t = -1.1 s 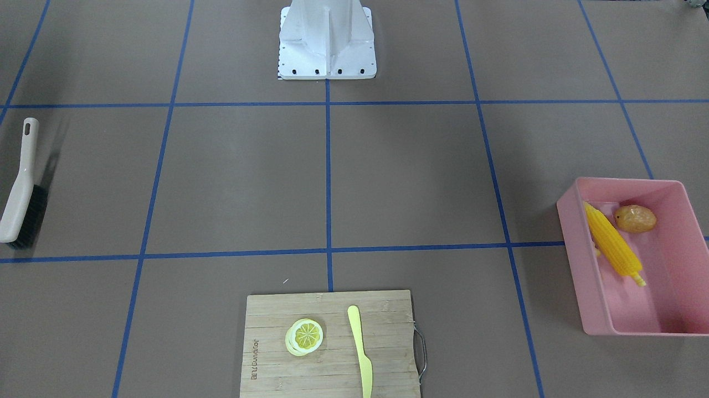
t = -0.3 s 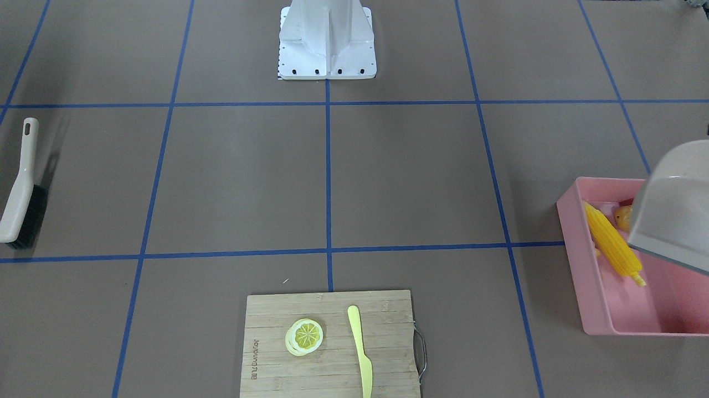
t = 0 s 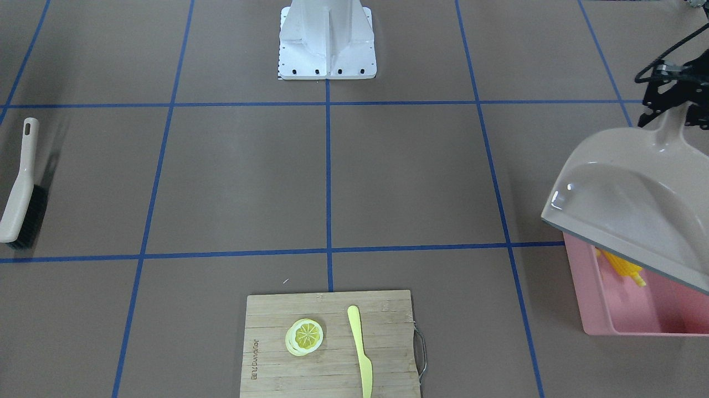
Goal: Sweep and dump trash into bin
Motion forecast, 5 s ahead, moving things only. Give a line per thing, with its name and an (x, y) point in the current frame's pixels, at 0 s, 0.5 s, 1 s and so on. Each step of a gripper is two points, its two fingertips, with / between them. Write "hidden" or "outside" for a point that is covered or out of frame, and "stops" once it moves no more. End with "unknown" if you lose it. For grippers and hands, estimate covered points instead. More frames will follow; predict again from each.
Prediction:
white dustpan: (640, 201) (537, 173) (442, 147) (427, 151) (414, 155) (408, 157) (402, 159) stops
robot's left gripper: (665, 131)/(646, 123) (563, 124)/(549, 114) (504, 124)/(496, 112) (475, 139)/(471, 128) (474, 160)/(471, 149) (456, 160)/(454, 149) (451, 161)/(449, 150) (454, 168)/(450, 141) (458, 166)/(453, 133) (508, 161)/(492, 126) (603, 172)/(565, 137)

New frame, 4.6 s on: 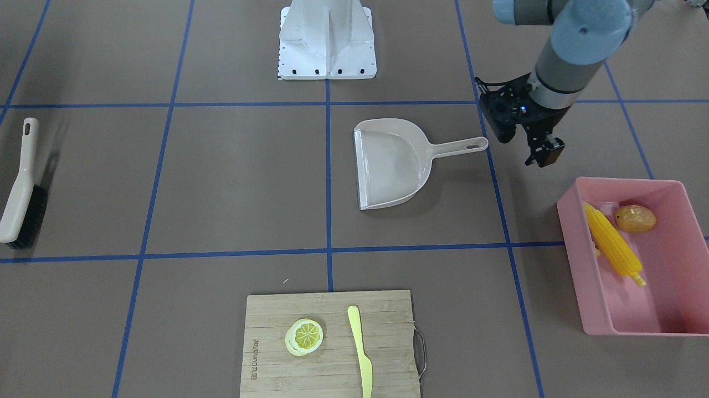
robot's left gripper: (529, 163)/(508, 127) (625, 173)/(582, 140) outside/(684, 153) outside outside outside outside stops

